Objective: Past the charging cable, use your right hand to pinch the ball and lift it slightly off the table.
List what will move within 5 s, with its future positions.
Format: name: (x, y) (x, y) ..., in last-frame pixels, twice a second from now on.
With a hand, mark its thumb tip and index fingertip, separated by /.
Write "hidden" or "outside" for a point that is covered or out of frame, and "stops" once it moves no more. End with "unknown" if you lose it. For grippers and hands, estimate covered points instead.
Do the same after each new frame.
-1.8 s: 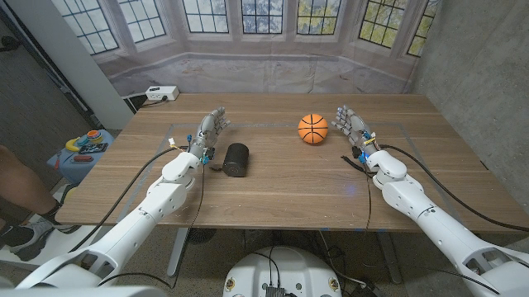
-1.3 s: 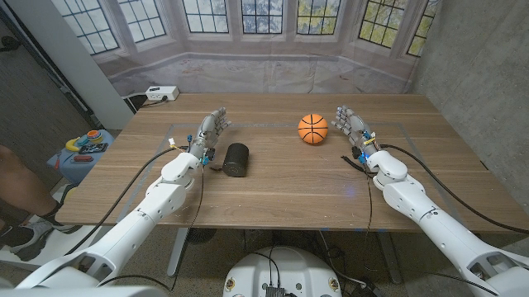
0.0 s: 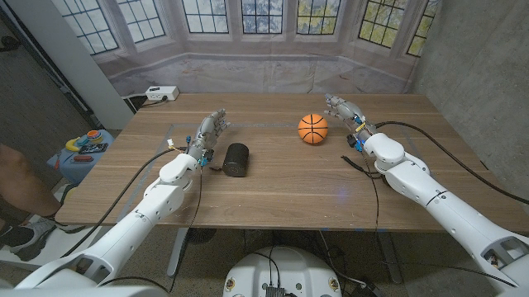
right robot hand: (326, 100)/(327, 96) (319, 96)/(316, 92) (311, 97)/(313, 92) (305, 101)/(310, 92) (302, 107)/(308, 93) (302, 112)/(308, 94) (301, 116)/(308, 97) (301, 123)/(307, 101) (299, 128)/(305, 106) stops

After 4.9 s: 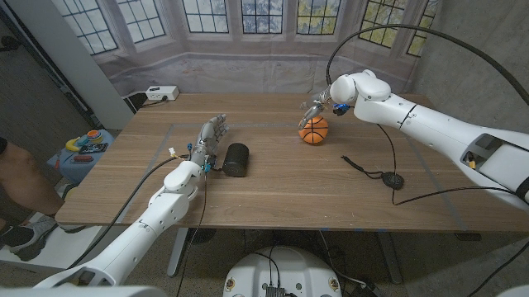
left robot hand: (218, 117)/(226, 115) (219, 117)/(227, 116) (221, 118)/(229, 116) (223, 117)/(231, 115) (225, 117)/(233, 115) (227, 117)/(235, 115) stops
right robot hand: (299, 128)/(303, 105) (302, 132)/(302, 109) (305, 138)/(303, 111) stops

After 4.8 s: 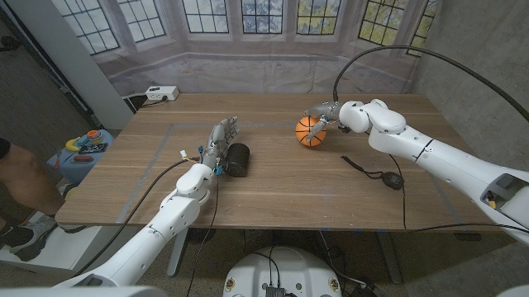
small orange basketball: (311, 131) (311, 129) (309, 125) (306, 121) (304, 115) (303, 109) (304, 101) (306, 97) (310, 93) (314, 91) (316, 91)
right robot hand: (308, 140)/(306, 114) (307, 137)/(308, 111) (304, 133)/(307, 107) (301, 127)/(307, 102) (299, 120)/(306, 97) (298, 112)/(307, 91) (299, 104)/(310, 85) (303, 97)/(314, 80) (308, 94)/(320, 80) (313, 91)/(324, 80) (318, 89)/(328, 82)

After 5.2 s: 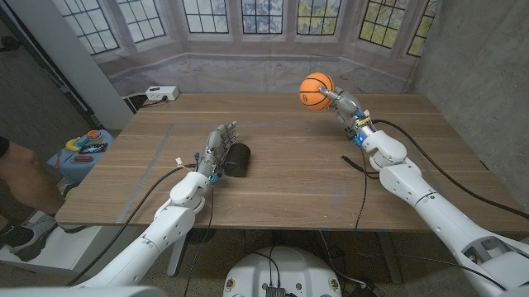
small orange basketball: (317, 91) (319, 92) (317, 96) (315, 99) (313, 100) (311, 101) stops
right robot hand: (320, 88)/(329, 83) (323, 88)/(330, 86) (322, 92)/(328, 91) (320, 95)/(326, 94) (319, 96)/(324, 96) (317, 97)/(322, 97) (315, 97)/(320, 97) (313, 97)/(319, 98) stops

